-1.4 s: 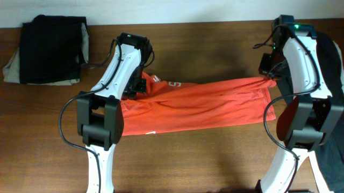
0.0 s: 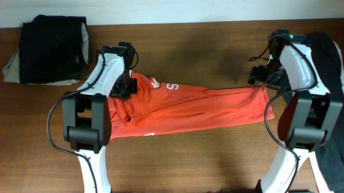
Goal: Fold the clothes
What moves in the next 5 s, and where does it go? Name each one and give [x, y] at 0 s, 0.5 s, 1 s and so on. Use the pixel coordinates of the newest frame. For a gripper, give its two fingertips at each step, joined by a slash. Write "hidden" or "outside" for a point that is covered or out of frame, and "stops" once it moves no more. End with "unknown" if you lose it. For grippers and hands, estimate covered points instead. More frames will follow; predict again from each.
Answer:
red T-shirt with white lettering: [180, 107] [175, 108] [171, 110] [167, 111] [168, 111] [180, 109] [174, 110] [164, 110] [164, 110] [164, 110] [127, 109]
robot's left gripper: [123, 99]/[126, 99] [92, 111]/[110, 110] [134, 108]/[134, 108] [96, 119]/[96, 119] [75, 111]/[100, 100] [79, 109]/[104, 98] [89, 107]/[113, 97] [89, 107]/[114, 98] [90, 111]/[111, 102] [117, 117]/[134, 110] [85, 102]/[85, 102]
robot's right gripper: [252, 87]/[276, 94] [250, 87]/[270, 93] [243, 101]/[243, 101] [249, 102]/[252, 103] [244, 97]/[261, 104] [257, 102]/[257, 102] [201, 100]/[202, 100] [186, 103]/[201, 103] [257, 89]/[279, 101] [268, 91]/[290, 105] [268, 91]/[289, 105]

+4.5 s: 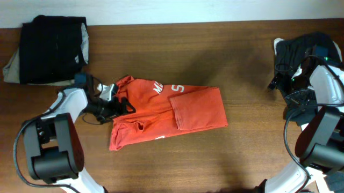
red T-shirt with white lettering: [164, 110] [127, 109] [140, 112] [148, 114] [149, 113] [149, 112] [150, 112] [153, 110] stops
robot's left gripper: [117, 117]/[134, 110] [85, 102]/[85, 102] [133, 102]/[134, 102] [155, 106]/[159, 106] [154, 94]/[170, 96] [138, 103]/[162, 100] [163, 94]/[166, 93] [184, 92]/[190, 93] [150, 78]/[173, 79] [125, 96]/[148, 94] [134, 99]/[147, 98]

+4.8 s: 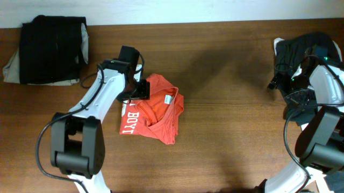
red T-shirt with white lettering: [153, 110] [155, 109] [157, 109] [157, 109] [157, 109] [157, 109] [158, 109] [158, 111] [164, 113] [169, 115] [133, 90]
robot's left gripper: [130, 96]/[147, 96] [139, 96]/[144, 96] [162, 86]/[163, 86] [168, 91]/[181, 92] [145, 117]/[166, 120] [156, 121]/[161, 121] [173, 134]/[177, 135] [140, 86]/[167, 89] [125, 93]/[139, 89] [156, 104]/[159, 104] [123, 57]/[123, 57]

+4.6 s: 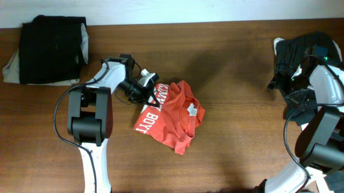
red T-shirt with white lettering: [170, 115] [128, 86] [86, 57] [58, 43] [55, 48] stops
robot's left gripper: [157, 104]/[157, 104] [113, 50]/[114, 50] [67, 17]/[68, 17] [13, 52]/[30, 45] [14, 19]/[39, 7] [38, 34]/[68, 28] stops
robot's right gripper: [268, 90]/[289, 105] [268, 90]/[289, 105] [268, 90]/[289, 105] [268, 90]/[289, 105] [268, 90]/[289, 105] [253, 90]/[276, 100] [254, 106]/[281, 108] [234, 121]/[260, 112] [235, 117]/[260, 111] [233, 120]/[257, 116] [233, 120]/[257, 116]

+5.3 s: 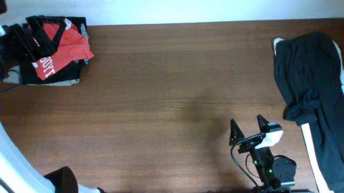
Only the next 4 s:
robot's left gripper: [38, 35]/[69, 28] [110, 109]/[133, 105] [123, 156]/[146, 161] [96, 120]/[124, 123] [87, 124]/[114, 121] stops

